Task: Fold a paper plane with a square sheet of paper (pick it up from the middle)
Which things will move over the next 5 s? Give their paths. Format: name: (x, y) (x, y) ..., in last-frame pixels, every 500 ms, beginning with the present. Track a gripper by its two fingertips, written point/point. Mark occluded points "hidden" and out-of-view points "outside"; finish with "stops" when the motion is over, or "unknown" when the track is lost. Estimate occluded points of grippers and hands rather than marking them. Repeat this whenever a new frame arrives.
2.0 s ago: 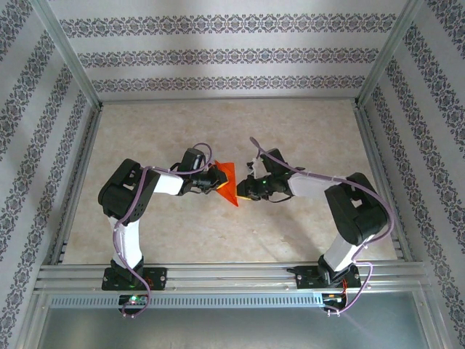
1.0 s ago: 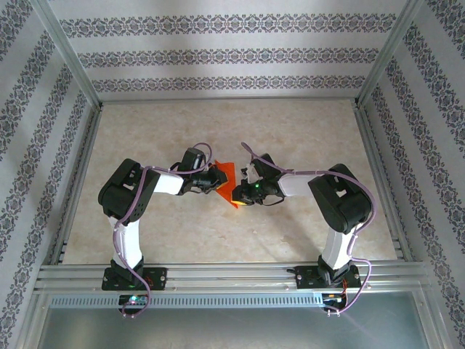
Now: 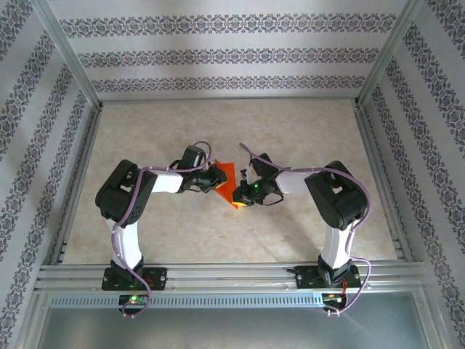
robot's right gripper: (233, 203)/(234, 203) (233, 203)/(234, 204) (233, 203)/(234, 204) (234, 203)/(236, 203) (233, 199)/(234, 200) (233, 204)/(235, 205) (237, 213)/(238, 214) (233, 199)/(233, 199) stops

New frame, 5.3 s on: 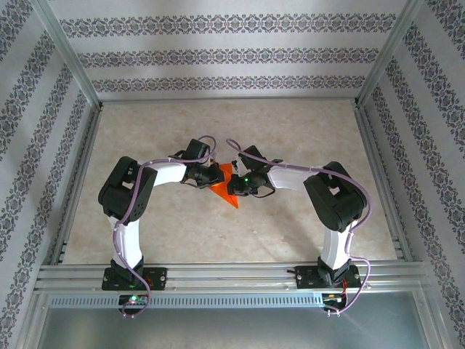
orange folded paper: (222, 182) (222, 182) (222, 181) (223, 182) (228, 188) stops
robot's left gripper: (222, 181)/(223, 181) (221, 179)/(223, 178) (215, 170)/(216, 170) (202, 156)/(204, 155) (223, 171)/(224, 170) (225, 182)/(226, 181) (225, 182)/(225, 182) (225, 182)/(225, 182) (225, 181)/(225, 181) (213, 160)/(223, 155) (189, 185)/(205, 172)
robot's right gripper: (229, 193)/(230, 193) (231, 195)/(231, 196) (231, 195)/(231, 195) (232, 196)/(232, 196) (237, 203)/(237, 203) (237, 202)/(237, 202) (233, 197)/(233, 197) (244, 213)/(245, 213) (249, 215)/(251, 215) (252, 182)/(260, 185) (236, 180)/(241, 181)

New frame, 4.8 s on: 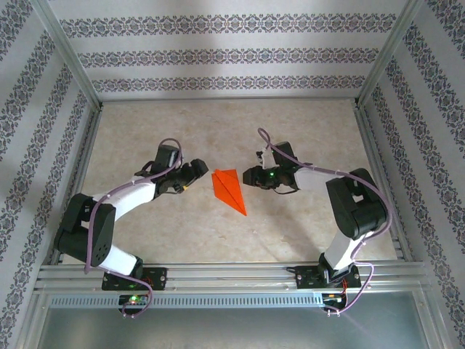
orange folded paper: (228, 188) (227, 187) (226, 185) (227, 169) (228, 157) (229, 155) (225, 155) (202, 156) (190, 167) (199, 172) (204, 176)
robot's left gripper: (192, 181)/(206, 170) (190, 182)/(207, 169) (197, 179)/(211, 167) (215, 172)/(226, 161) (228, 160)/(231, 154) (230, 156)/(232, 154) (229, 159)/(229, 158) (207, 156)/(209, 156) (194, 169)/(196, 170) (203, 177)/(204, 179) (213, 183)/(220, 186)
robot's right gripper: (242, 181)/(248, 183) (233, 183)/(237, 184) (232, 180)/(232, 180) (234, 156)/(234, 156) (234, 149)/(234, 149) (235, 149)/(235, 149) (246, 148)/(250, 155) (271, 151)/(288, 155) (285, 154)/(306, 157) (289, 157)/(309, 162) (287, 159)/(305, 166)

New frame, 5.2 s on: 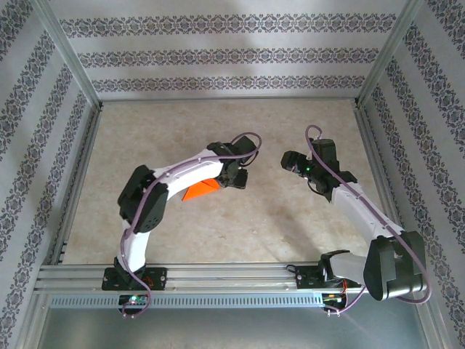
orange folded paper: (206, 179) (206, 179) (206, 179) (207, 178) (209, 179) (209, 179) (209, 178) (207, 179) (207, 179) (207, 179) (224, 178)
robot's left gripper: (230, 183)/(240, 185) (196, 180)/(204, 179) (192, 184)/(195, 184) (193, 185)/(195, 184) (202, 189)/(204, 189) (204, 193)/(205, 193) (198, 183)/(199, 183) (195, 188)/(196, 188) (195, 188)/(195, 188) (195, 188)/(195, 188) (198, 184)/(203, 183)
robot's right gripper: (287, 158)/(305, 166) (281, 160)/(298, 168) (279, 160)/(296, 169) (275, 164)/(291, 172) (267, 168)/(283, 177) (241, 181)/(253, 188) (230, 179)/(240, 186) (221, 180)/(229, 186) (217, 182)/(223, 187) (216, 183)/(218, 185) (224, 184)/(224, 184)

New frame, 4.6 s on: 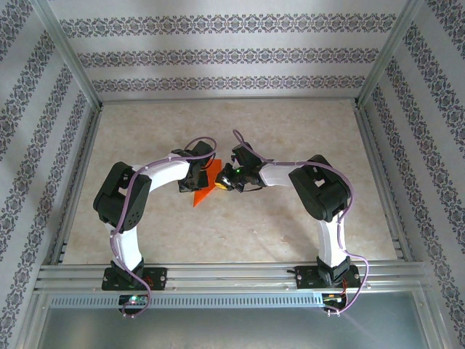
orange folded paper: (207, 179) (228, 178) (245, 178) (248, 180) (249, 182) stops
robot's left gripper: (195, 188)/(195, 188) (200, 181)/(207, 179) (223, 184)/(237, 190) (237, 187)/(246, 198) (239, 187)/(245, 196) (242, 190)/(243, 193) (242, 194)/(242, 194) (241, 195)/(241, 195) stops
robot's right gripper: (216, 183)/(217, 184) (228, 181)/(228, 182) (254, 182)/(254, 182) (257, 182)/(257, 182) (256, 183)/(256, 183) (255, 183)/(255, 183) (253, 177)/(259, 188) (261, 175)/(269, 187) (262, 178)/(272, 189) (258, 183)/(268, 193) (252, 186)/(257, 192)

